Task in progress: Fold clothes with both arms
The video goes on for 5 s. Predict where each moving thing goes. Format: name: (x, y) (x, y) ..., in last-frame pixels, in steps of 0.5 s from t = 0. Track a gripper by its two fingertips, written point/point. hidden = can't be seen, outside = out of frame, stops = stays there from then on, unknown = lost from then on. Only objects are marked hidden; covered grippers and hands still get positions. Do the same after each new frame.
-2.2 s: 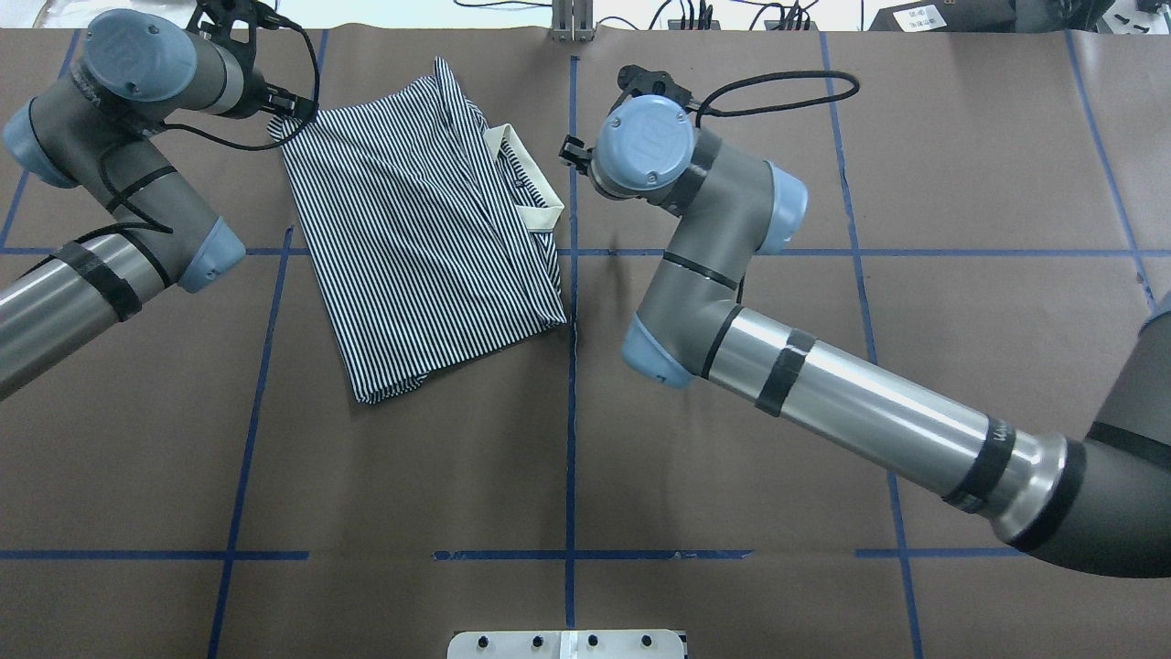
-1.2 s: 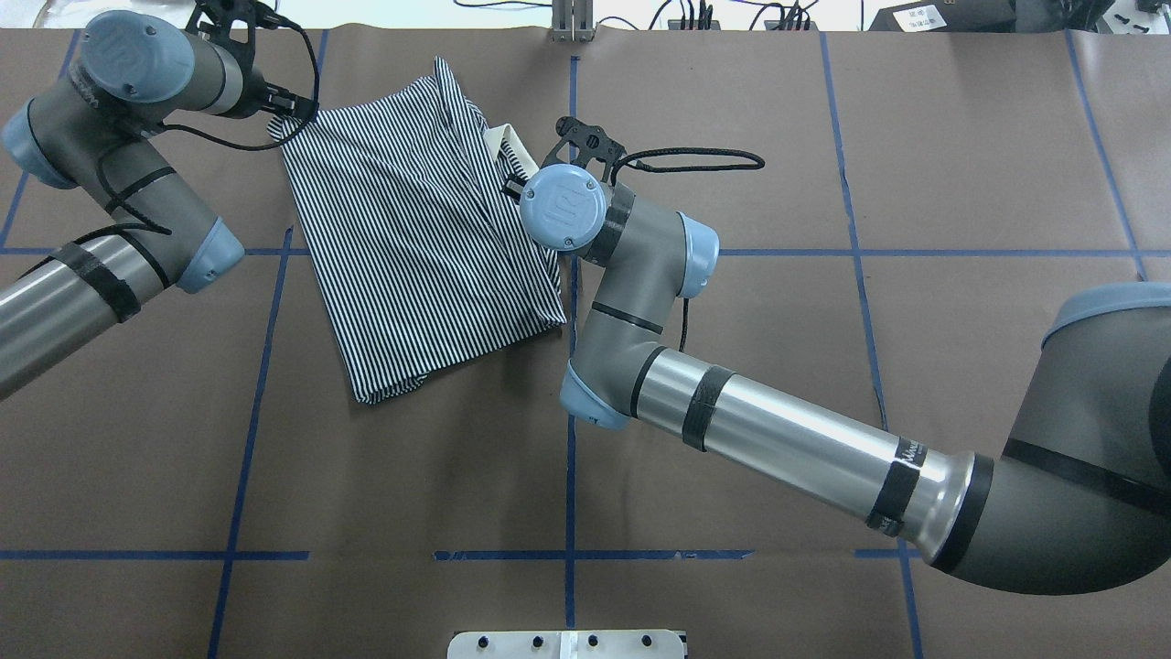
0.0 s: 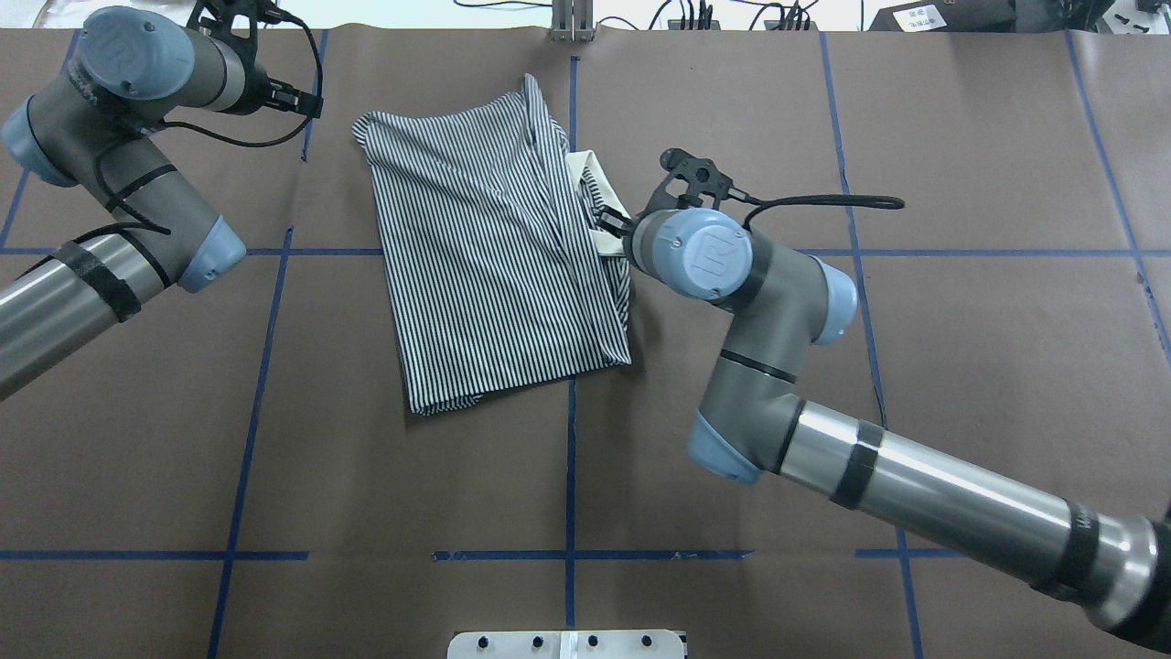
striped shirt: (498, 251) (528, 267) (559, 282) (565, 286) stops
robot's right gripper: (630, 237)/(633, 238) (693, 295)/(696, 296) (697, 311)/(706, 315) (661, 321)/(724, 338) (624, 401)/(697, 396) (632, 428)/(687, 410) (648, 423)/(667, 415) (645, 426)/(664, 417) (647, 430)/(666, 421) (655, 425)/(655, 425) (670, 419)/(670, 419)

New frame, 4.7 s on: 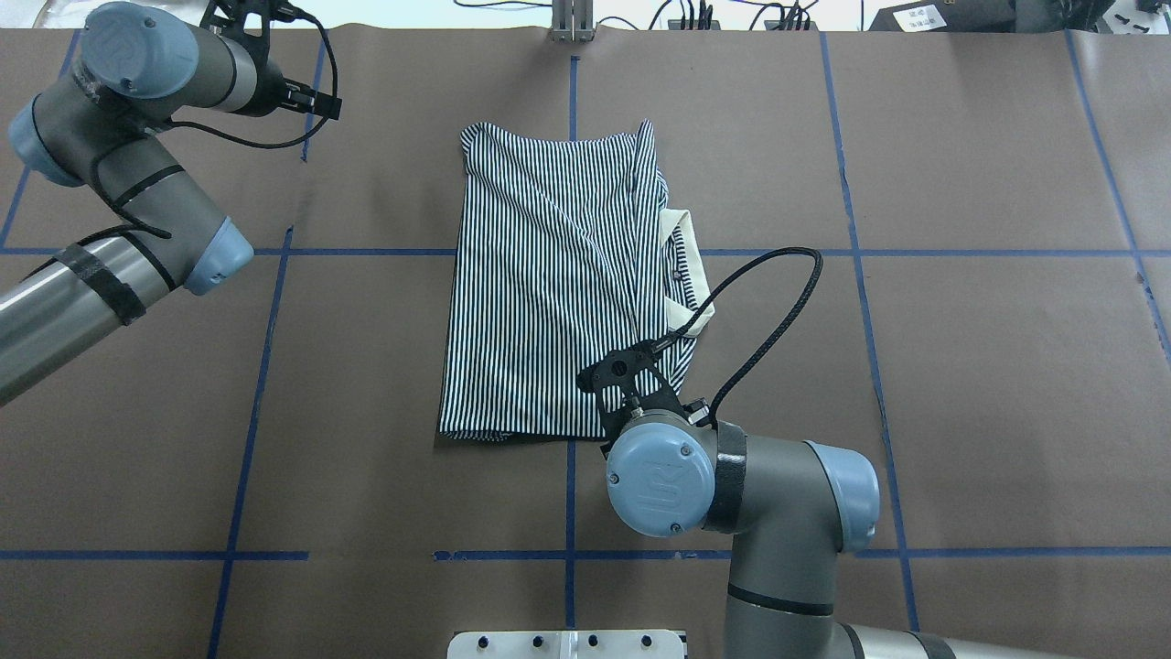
striped shirt: (565, 286) (569, 288) (579, 297) (585, 302) stops
robot's right gripper: (655, 423)/(655, 423) (688, 420)/(688, 420) (725, 436)/(725, 436) (699, 436)/(739, 422) (660, 391)/(727, 368) (657, 379)/(722, 357) (669, 375)/(732, 350) (710, 346)/(772, 318) (735, 325)/(797, 296) (659, 346)/(723, 323) (655, 378)/(704, 360)

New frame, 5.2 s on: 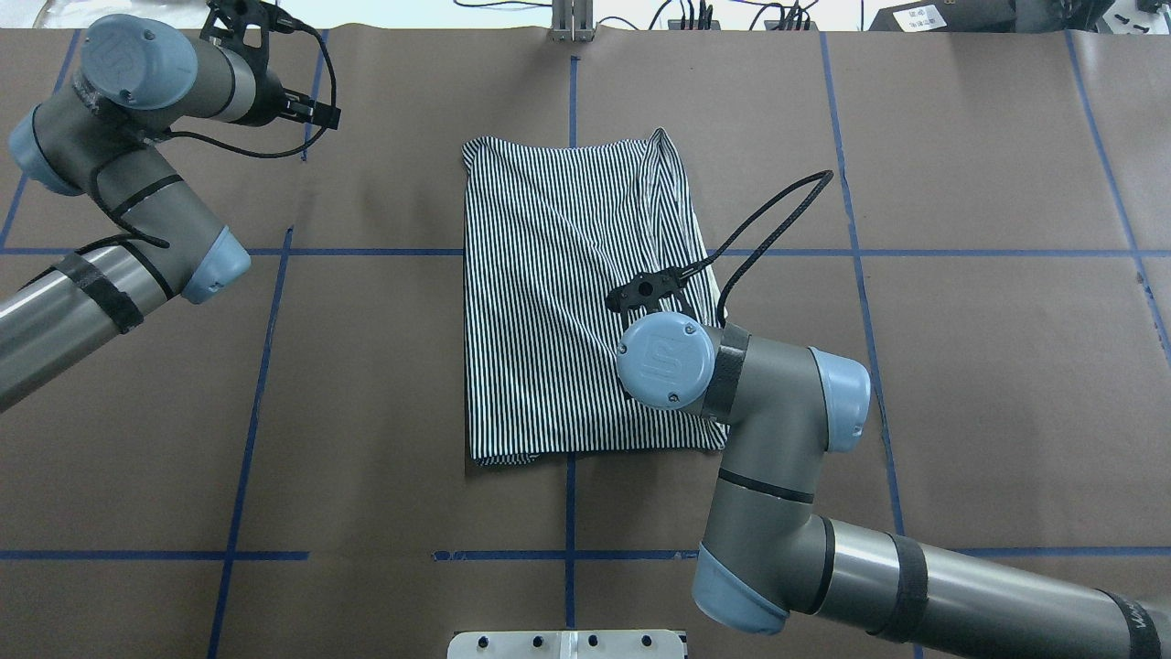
robot's left gripper: (273, 98)/(333, 118) (273, 98)/(333, 118) (272, 99)/(333, 119) (272, 101)/(333, 121) (282, 105)/(342, 122) (355, 183)/(413, 181) (401, 334)/(459, 317) (446, 437)/(483, 414) (461, 458)/(490, 439) (475, 456)/(500, 439) (479, 454)/(500, 441)
robot's right gripper: (669, 378)/(694, 369) (680, 374)/(681, 374) (696, 368)/(697, 367) (712, 379)/(728, 374) (678, 362)/(744, 340) (646, 346)/(719, 345) (668, 325)/(735, 349) stops

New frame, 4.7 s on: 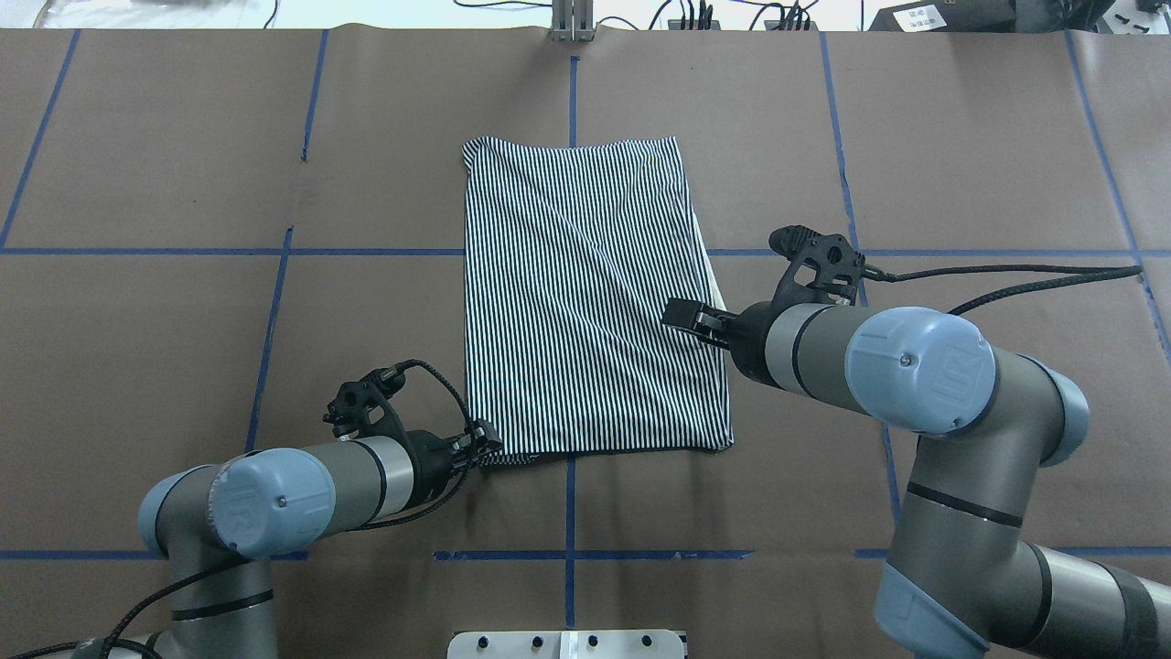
robot's right gripper: (672, 318)/(738, 344) (675, 319)/(741, 344) (660, 335)/(722, 365) (655, 379)/(701, 410) (667, 411)/(706, 440) (661, 408)/(700, 435) (660, 404)/(699, 430) (657, 405)/(696, 430) (660, 409)/(699, 433) (666, 412)/(697, 432) (677, 419)/(681, 421)

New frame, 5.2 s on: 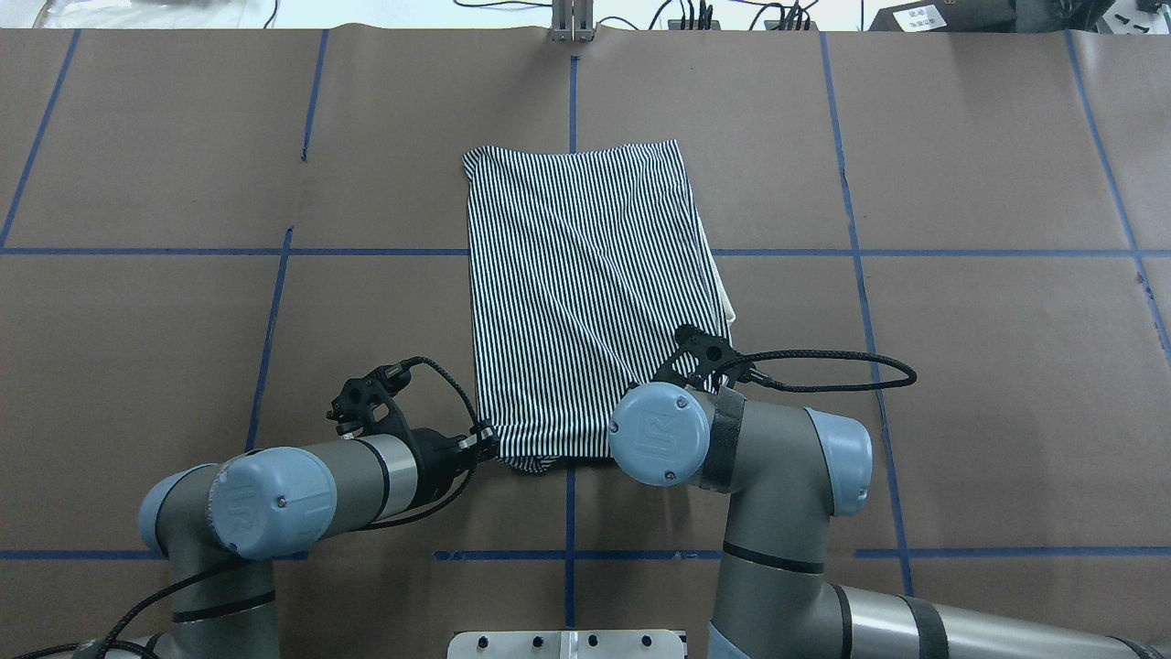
striped shirt: (595, 309) (588, 342) (581, 374) (580, 364) (580, 345) stops
robot's left gripper: (495, 446)/(496, 445) (492, 456)/(493, 456) (466, 473)/(467, 473) (479, 410)/(481, 410) (470, 327)/(471, 326) (463, 289)/(464, 288) (464, 279)/(465, 279) (454, 271)/(465, 269) (382, 234)/(437, 234) (367, 229)/(434, 230) (367, 230)/(434, 231)
robot's right gripper: (674, 417)/(677, 420) (666, 414)/(669, 416) (679, 437)/(684, 439) (660, 387)/(664, 389) (637, 319)/(641, 321) (633, 298)/(637, 299) (636, 292)/(640, 294) (607, 276)/(643, 288) (566, 299)/(633, 309) (570, 321)/(636, 322) (611, 278)/(674, 274)

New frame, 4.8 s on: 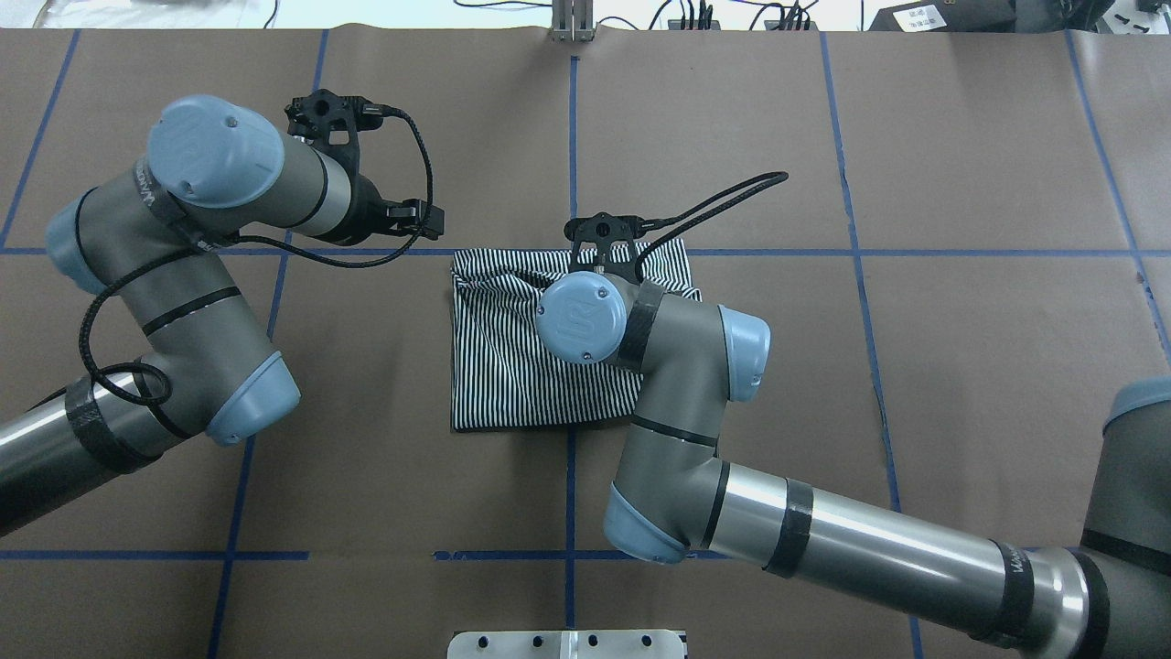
robot's right gripper: (593, 300)/(657, 298) (657, 226)/(718, 217) (665, 183)/(728, 173) (606, 221)/(671, 222) (619, 258)/(650, 259) (628, 270)/(648, 270) (634, 279)/(655, 280) (638, 288)/(657, 287) (638, 299)/(653, 296) (651, 285)/(651, 285) (664, 270)/(664, 270)

